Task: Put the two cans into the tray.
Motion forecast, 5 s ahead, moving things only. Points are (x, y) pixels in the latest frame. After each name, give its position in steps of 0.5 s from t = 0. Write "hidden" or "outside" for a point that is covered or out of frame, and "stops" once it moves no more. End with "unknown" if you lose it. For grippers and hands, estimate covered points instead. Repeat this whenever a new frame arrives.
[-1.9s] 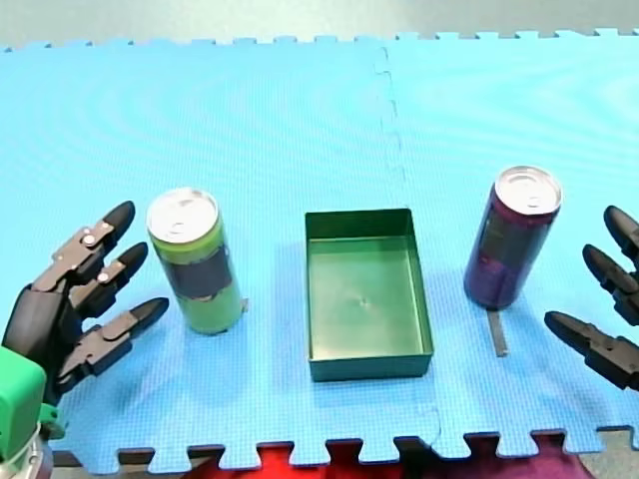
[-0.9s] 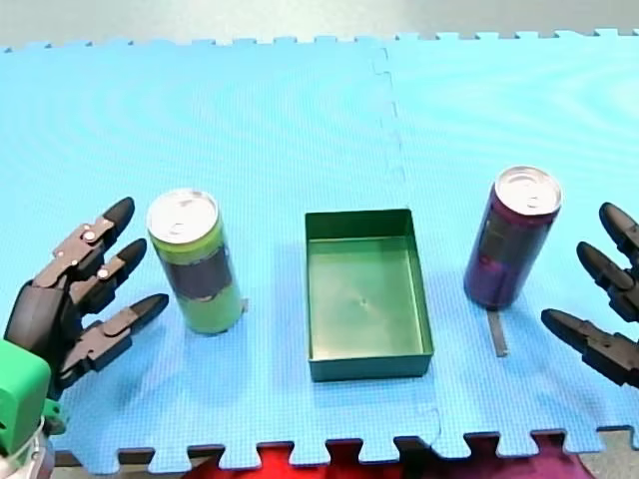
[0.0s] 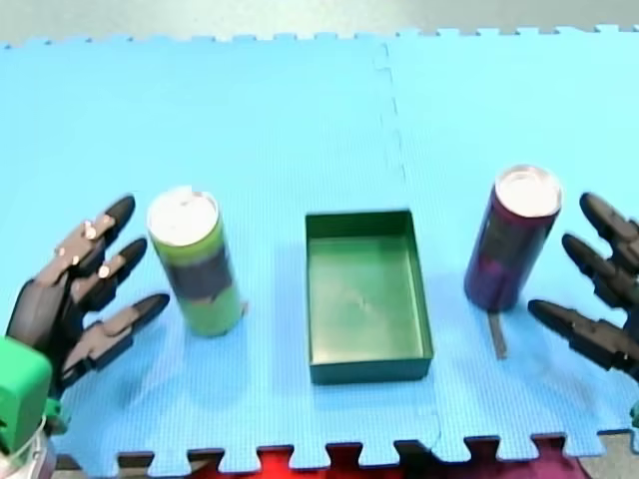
robot's left hand: (154, 272) (155, 271) (154, 271) (153, 271) (153, 271) (152, 270) (143, 269) (139, 269) (136, 269) stops
robot's right hand: (538, 266) (526, 260) (521, 257) (519, 257) (516, 260) (507, 252) (497, 245) (491, 243) (486, 244) (483, 240) (483, 232)

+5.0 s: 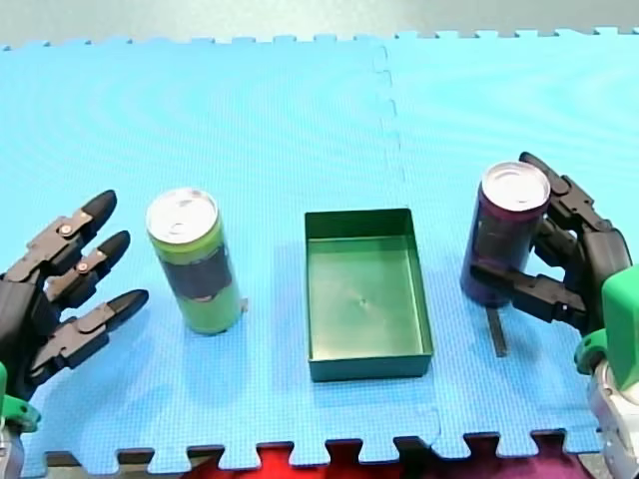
purple can: (504, 233) (505, 233) (504, 233) (502, 231) (503, 230) (515, 220) (519, 214) (521, 148) (514, 128) (484, 105) (438, 110)
robot's left hand: (132, 270) (131, 271) (131, 271) (132, 268) (134, 268) (135, 266) (134, 267) (137, 269) (142, 269) (151, 267) (160, 266)
robot's right hand: (483, 232) (484, 227) (483, 221) (478, 215) (473, 217) (484, 209) (488, 204) (490, 135) (482, 114) (445, 98) (400, 104)

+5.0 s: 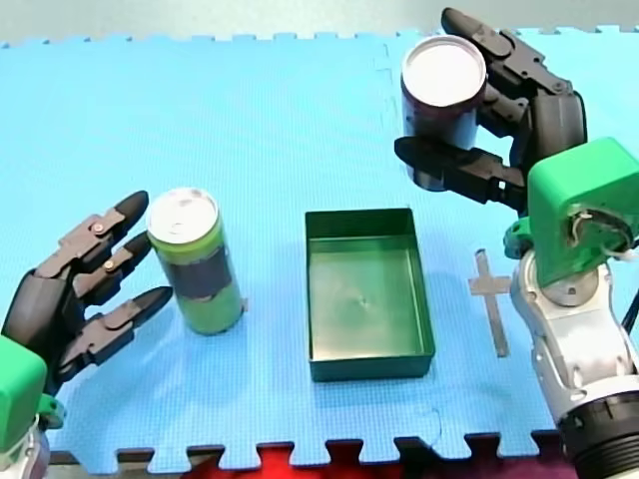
purple can: (442, 109) (383, 127) (380, 143) (388, 157) (383, 172) (387, 173) (393, 175) (398, 177) (394, 191) (390, 208) (391, 222)
robot's left hand: (159, 266) (158, 264) (149, 268) (140, 273) (136, 276) (136, 278) (136, 279) (133, 283) (135, 285) (137, 287) (140, 288)
robot's right hand: (404, 103) (342, 120) (340, 133) (347, 144) (347, 162) (350, 163) (357, 162) (356, 164) (351, 179) (349, 195) (351, 212)

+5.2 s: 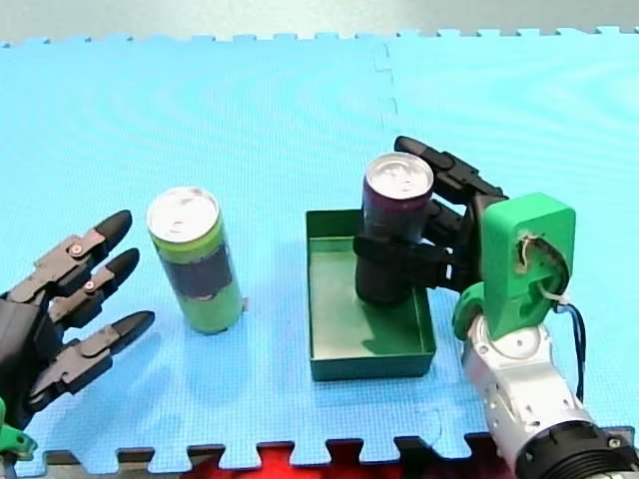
purple can: (392, 227) (395, 227) (396, 227) (361, 222) (370, 217) (371, 219) (374, 222) (384, 226) stops
robot's right hand: (353, 212) (357, 211) (357, 211) (339, 199) (350, 186) (351, 183) (362, 194) (378, 205) (380, 204) (394, 209) (424, 231)

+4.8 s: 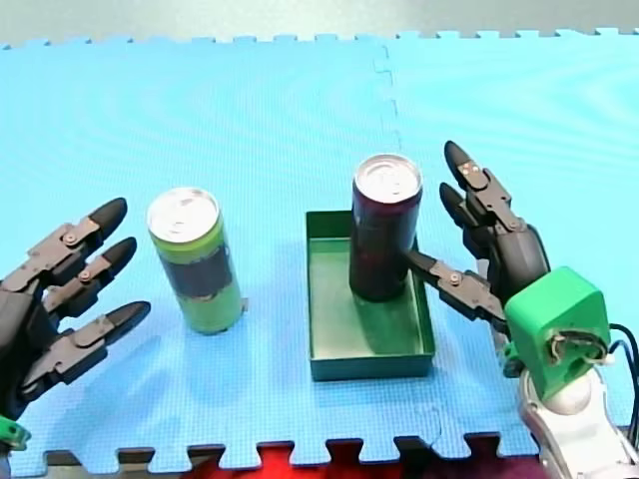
robot's left hand: (135, 279) (135, 278) (134, 282) (134, 281) (143, 278) (158, 271) (154, 277) (160, 288) (177, 283) (192, 273) (202, 269)
robot's right hand: (420, 226) (450, 243) (556, 276) (589, 270) (594, 266) (581, 267) (585, 264) (587, 260) (586, 261) (589, 264) (594, 265)

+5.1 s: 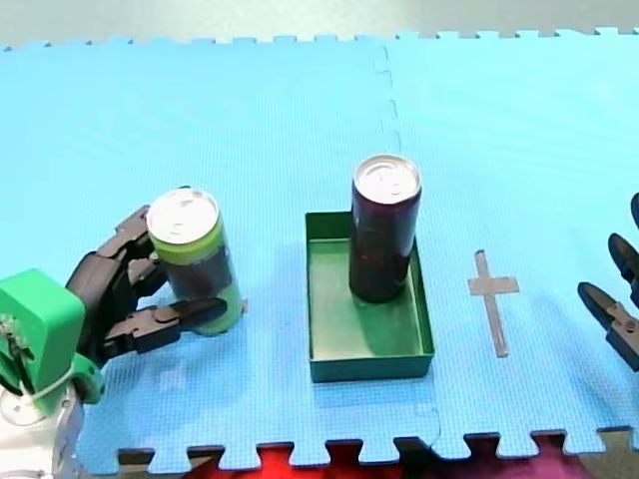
green can with dark band: (196, 259) (202, 260) (204, 260) (203, 253) (184, 233) (181, 210) (209, 206) (246, 209) (286, 190) (327, 191) (348, 215)
robot's left hand: (203, 269) (214, 261) (218, 258) (228, 246) (205, 241) (219, 207) (245, 207) (282, 212) (331, 206) (369, 203) (384, 227)
robot's right hand: (594, 265) (595, 264) (596, 264) (599, 264) (603, 264) (596, 263) (583, 266) (581, 268) (576, 269) (569, 271) (573, 267)

